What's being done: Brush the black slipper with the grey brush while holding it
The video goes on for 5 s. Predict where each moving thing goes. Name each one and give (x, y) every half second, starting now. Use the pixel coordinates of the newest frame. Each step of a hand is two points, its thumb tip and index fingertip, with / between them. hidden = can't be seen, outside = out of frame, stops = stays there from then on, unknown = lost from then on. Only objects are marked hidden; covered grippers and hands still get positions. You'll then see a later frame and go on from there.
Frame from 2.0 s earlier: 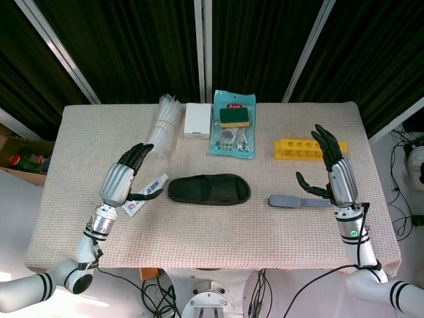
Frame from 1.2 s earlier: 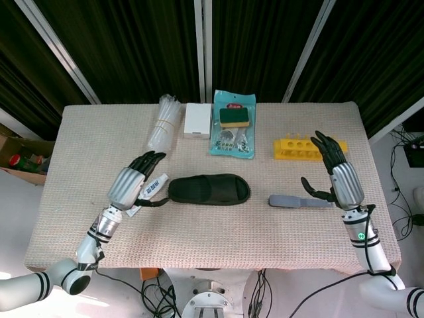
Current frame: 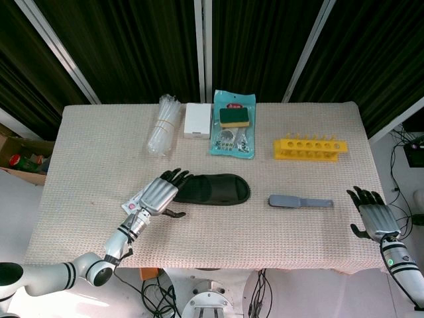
left robot hand: (185, 213)/(193, 175) (193, 209)/(201, 173) (187, 201)/(203, 172) stops
right robot hand: (352, 225)/(347, 191) (341, 218)/(334, 185) (327, 213)/(319, 184) (319, 211)/(311, 184) (308, 210)/(301, 190) (305, 210)/(300, 193) (305, 210)/(301, 195) (302, 209)/(299, 195) (300, 208)/(298, 194) (298, 207)/(295, 191) (297, 206)/(293, 189)

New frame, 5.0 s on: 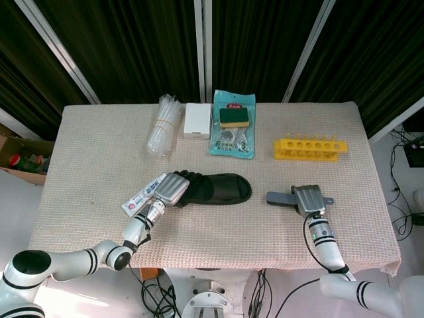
black slipper: (211, 189) (211, 189) (212, 189) (212, 190) (215, 190) (214, 191) (215, 191) (215, 191) (216, 193) (214, 191) (217, 195)
grey brush: (299, 200) (301, 197) (301, 194) (289, 189) (259, 181) (254, 183) (241, 184) (249, 183) (246, 184) (257, 182) (251, 184)
right robot hand: (297, 206)/(293, 189) (295, 203)/(292, 187) (295, 201)/(292, 186) (283, 196)/(280, 181) (255, 189)/(252, 173) (253, 191)/(248, 176) (239, 192)/(233, 177) (247, 190)/(242, 176) (243, 192)/(238, 177) (251, 190)/(249, 175) (247, 193)/(241, 179)

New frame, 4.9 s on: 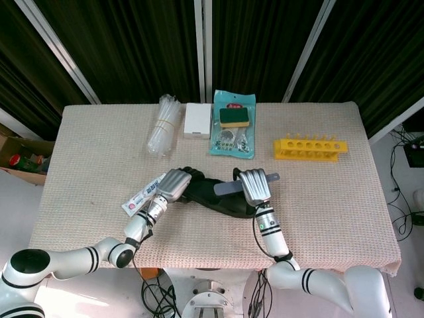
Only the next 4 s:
grey brush: (246, 184) (273, 185) (301, 193) (312, 196) (311, 198) (308, 202) stops
left robot hand: (188, 201)/(204, 176) (178, 188)/(190, 166) (179, 187)/(189, 156) (181, 189)/(183, 150) (177, 189)/(176, 148) (174, 190)/(173, 148) (174, 192)/(174, 150) (161, 190)/(159, 147) (132, 192)/(122, 148)
right robot hand: (242, 193)/(235, 180) (268, 193)/(266, 178) (295, 201)/(293, 186) (306, 204)/(303, 189) (307, 204)/(305, 191) (310, 207)/(309, 193) (319, 213)/(314, 179) (337, 224)/(335, 187) (363, 225)/(376, 184)

